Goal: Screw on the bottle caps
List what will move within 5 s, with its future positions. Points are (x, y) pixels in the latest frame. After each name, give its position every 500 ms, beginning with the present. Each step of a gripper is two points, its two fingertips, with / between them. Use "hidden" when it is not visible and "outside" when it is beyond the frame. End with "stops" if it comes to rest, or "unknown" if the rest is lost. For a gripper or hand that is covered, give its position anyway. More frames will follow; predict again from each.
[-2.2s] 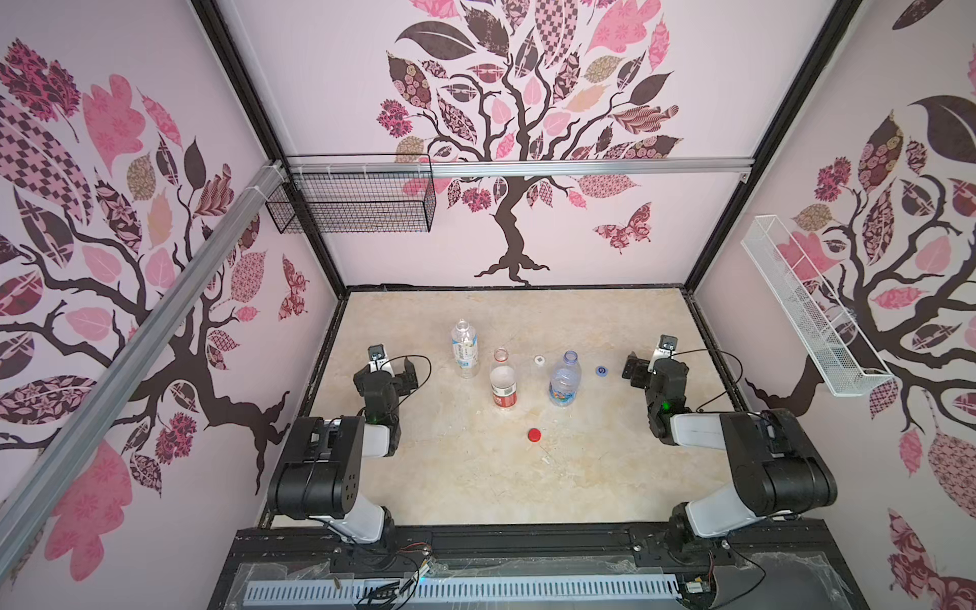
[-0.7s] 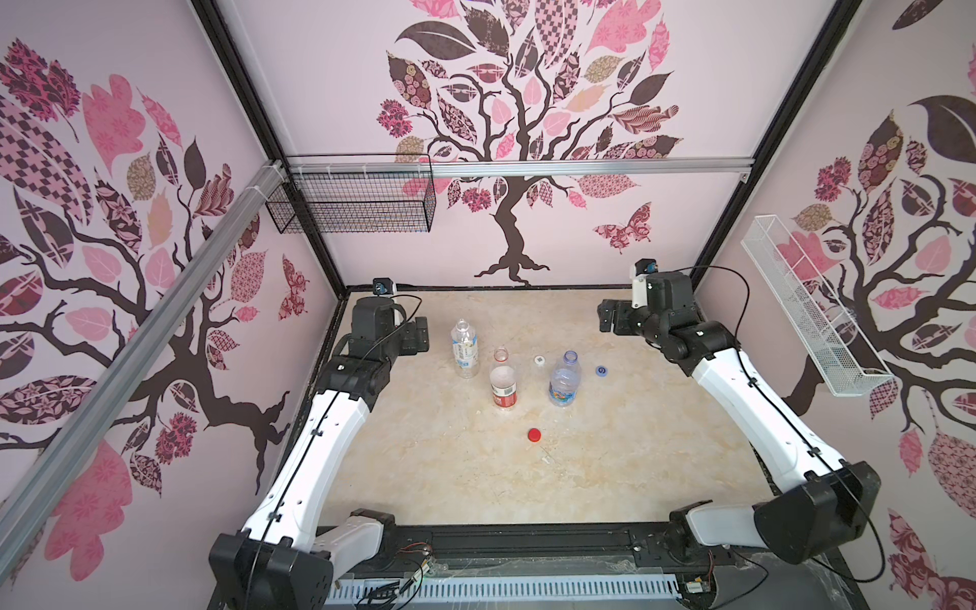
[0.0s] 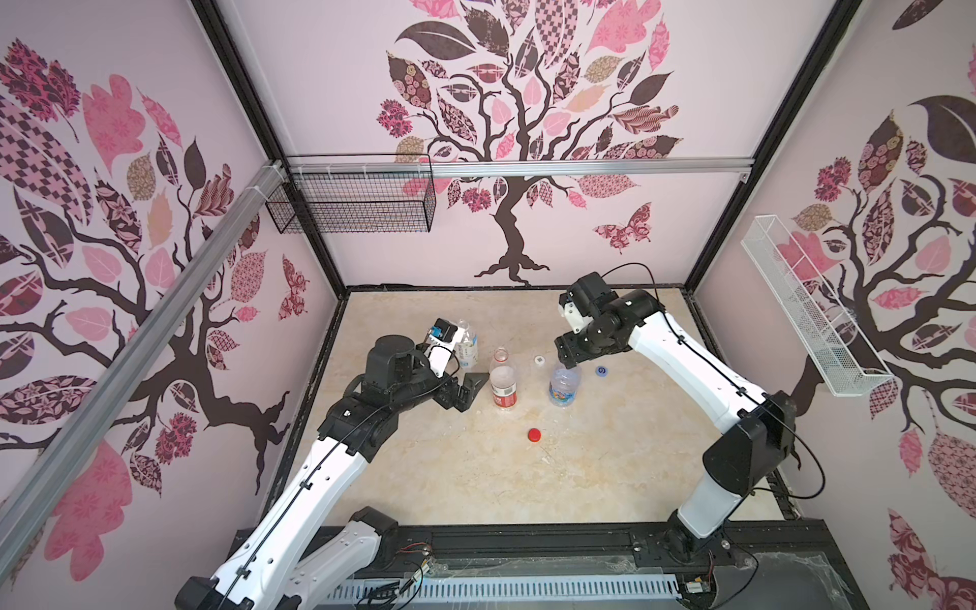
blue-tinted plastic bottle: (564, 380) (566, 373) (568, 367) (565, 368) (557, 376) (550, 379) (543, 380) (538, 380) stops
robot's left gripper: (454, 352)/(487, 375) (461, 352)/(492, 377) (484, 356)/(510, 387) (528, 351)/(547, 389) (557, 348)/(571, 385) (555, 357)/(564, 380) (537, 366)/(550, 390) stops
robot's right gripper: (561, 358)/(589, 347) (563, 365)/(582, 357) (567, 355)/(578, 351) (584, 345)/(595, 341) (577, 355)/(587, 352) (570, 360)/(589, 352) (603, 328)/(640, 327) (599, 358)/(621, 358) (597, 368)/(613, 369) stops

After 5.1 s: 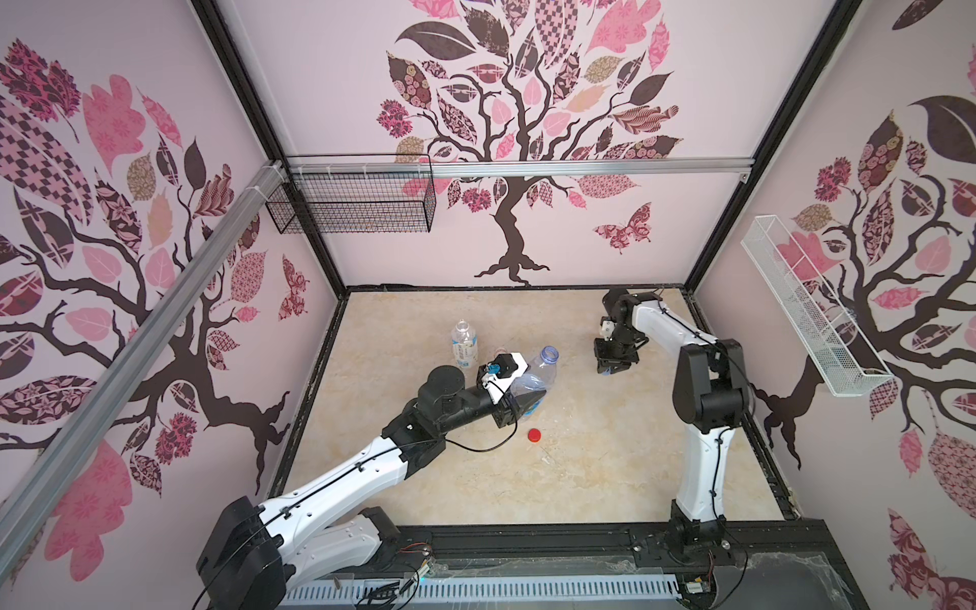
blue-tinted plastic bottle: (532, 381) (522, 389) (518, 401) (518, 404) (519, 408) (522, 412) (524, 416) (526, 418) (521, 412) stops
blue bottle cap: (601, 371) (586, 361) (570, 375) (561, 386) (554, 396) (557, 402) (557, 405) (561, 409) (559, 403) stops
robot's left gripper: (529, 366)/(544, 390) (519, 375)/(528, 402) (520, 387)/(525, 415) (521, 389)/(524, 417) (522, 393)/(525, 422) (525, 398)/(527, 427) (525, 401)/(526, 428) (527, 401)/(528, 427) (525, 396)/(528, 422) stops
robot's right gripper: (599, 370)/(609, 371) (585, 367)/(593, 363) (568, 383)/(574, 375) (558, 396)/(562, 385) (556, 406)/(559, 391) (558, 414)/(558, 398) (560, 416)/(559, 400) (561, 419)/(561, 404) (561, 413)/(561, 399) stops

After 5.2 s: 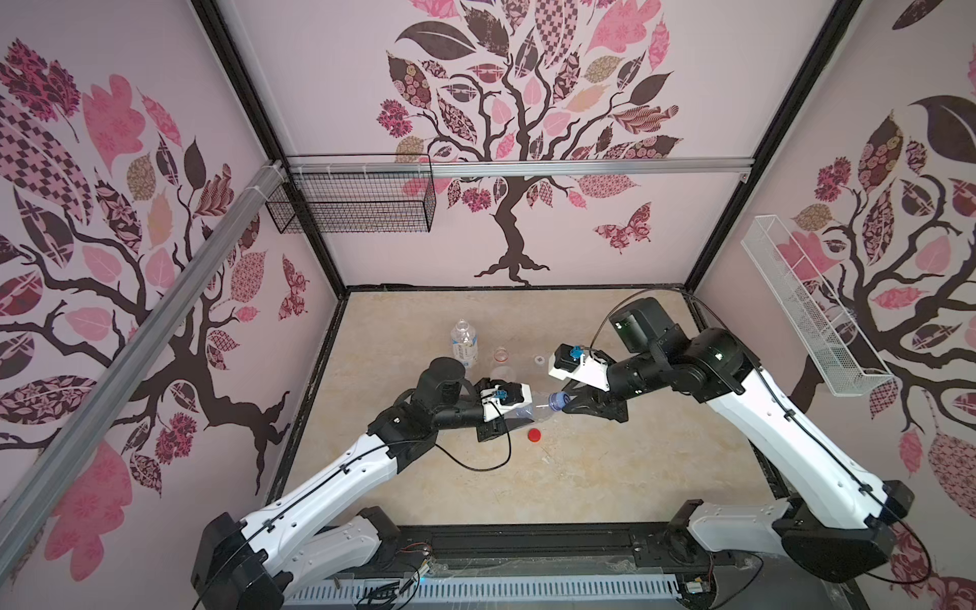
blue bottle cap: (561, 400) (560, 399) (560, 399) (560, 401) (556, 393) (552, 385) (551, 383) (552, 385) (553, 388) (554, 393) (556, 400)
robot's right gripper: (564, 411)/(564, 396) (561, 410)/(561, 394) (563, 411)/(563, 395) (563, 414)/(563, 398) (561, 410)/(563, 396) (555, 393)/(559, 382) (548, 385)/(555, 377) (546, 385)/(554, 378) (550, 393)/(557, 384) (550, 397)/(556, 386) (551, 403)/(556, 390)

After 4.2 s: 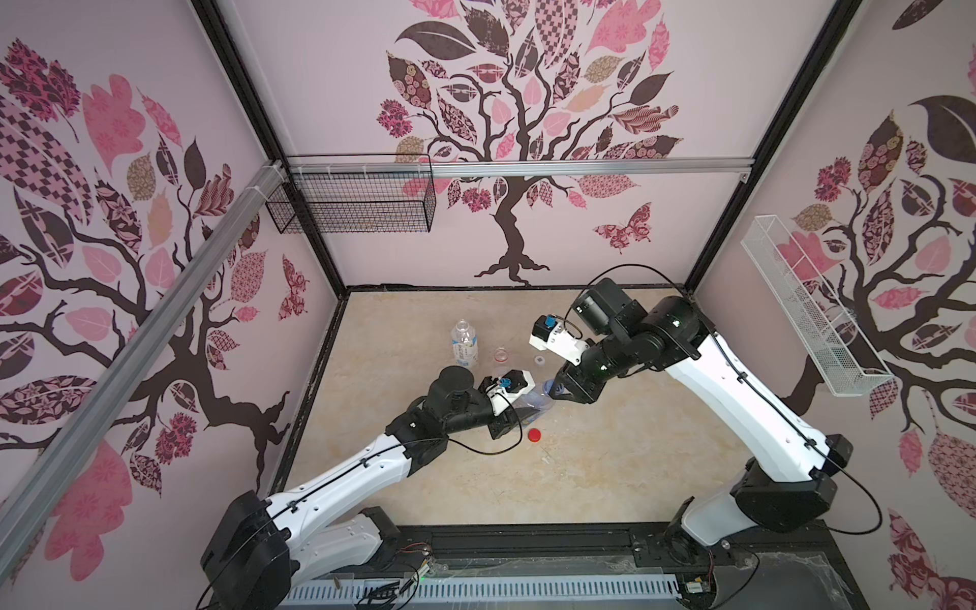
blue bottle cap: (554, 389) (555, 396) (557, 403) (557, 400) (551, 390) (544, 372) (542, 381) (548, 464) stops
robot's left gripper: (531, 389)/(539, 408) (533, 392)/(540, 410) (527, 399)/(532, 419) (527, 397)/(532, 418) (523, 388)/(530, 407) (520, 380)/(530, 396) (525, 371)/(536, 388) (522, 371)/(534, 387) (506, 395)/(518, 409) (510, 398)/(522, 414) (510, 393)/(529, 420)
robot's right gripper: (551, 396)/(557, 386) (549, 398)/(555, 386) (553, 411)/(558, 398) (553, 408)/(559, 399) (546, 395)/(556, 391) (539, 376)/(551, 377) (535, 366)/(553, 372) (537, 363)/(562, 366) (535, 388)/(562, 373) (520, 386)/(540, 379) (524, 392)/(534, 387)

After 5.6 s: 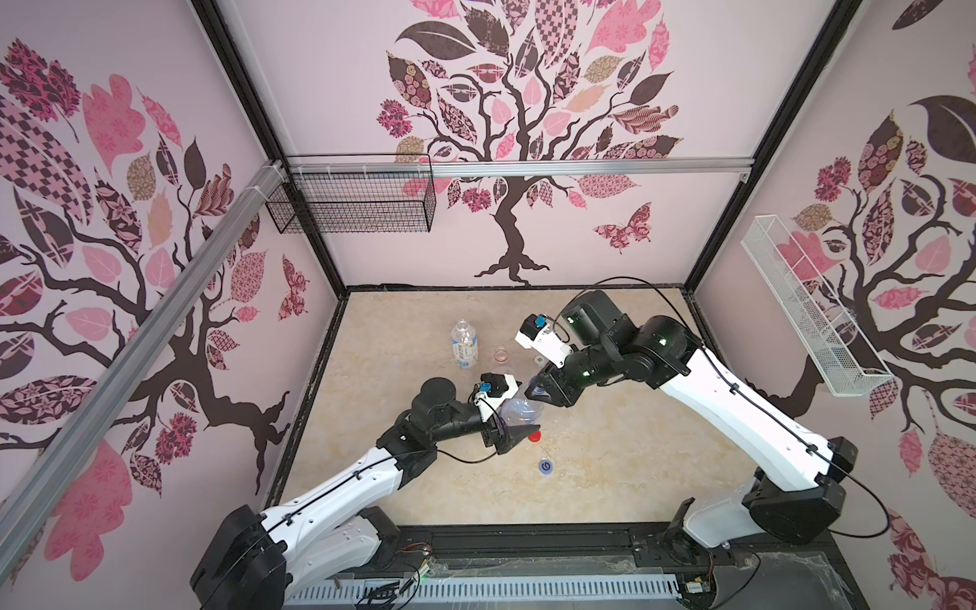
blue-tinted plastic bottle: (520, 412) (519, 412) (515, 408) (502, 401) (485, 399) (482, 400) (483, 400) (497, 406) (515, 410) (520, 415) (522, 419)
blue bottle cap: (544, 467) (544, 467) (544, 467) (544, 467) (544, 467) hidden hidden hidden (560, 392) (544, 394) (541, 400)
robot's left gripper: (521, 385)/(538, 425) (528, 393)/(540, 428) (526, 394)/(537, 423) (508, 384)/(525, 411) (483, 382)/(504, 406) (482, 384)/(503, 408) (484, 385)/(504, 409) (499, 392)/(515, 418) (526, 397)/(534, 428) (528, 404)/(532, 435) (527, 405)/(531, 436)
robot's right gripper: (527, 395)/(535, 385) (525, 397)/(532, 388) (522, 397)/(532, 383) (551, 397)/(575, 378) (554, 457)/(579, 445) (536, 468)/(554, 460) (539, 469)/(552, 463) (548, 436)/(560, 430) (558, 397)/(567, 386) (539, 399)/(546, 389) (539, 403)/(546, 393)

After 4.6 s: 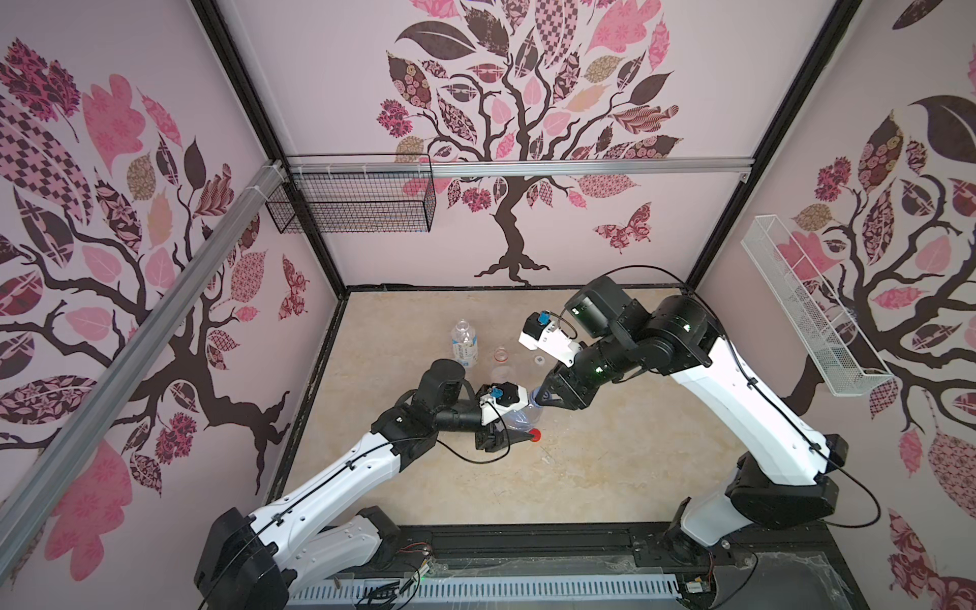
robot's left gripper: (528, 404)/(532, 435) (527, 407)/(531, 437) (527, 413)/(531, 443) (526, 412)/(530, 442) (525, 411)/(529, 441) (521, 413)/(526, 443) (520, 408)/(527, 438) (519, 409)/(526, 439) (514, 402)/(524, 430) (509, 396)/(519, 423) (507, 382)/(520, 407)
robot's right gripper: (538, 401)/(545, 391) (539, 403)/(547, 392) (542, 411)/(549, 401) (541, 412)/(549, 403) (539, 409)/(547, 401) (532, 409)/(541, 402) (533, 406)/(543, 399) (532, 408)/(542, 402) (528, 399)/(538, 395) (522, 398)/(534, 400) (522, 383)/(533, 387)

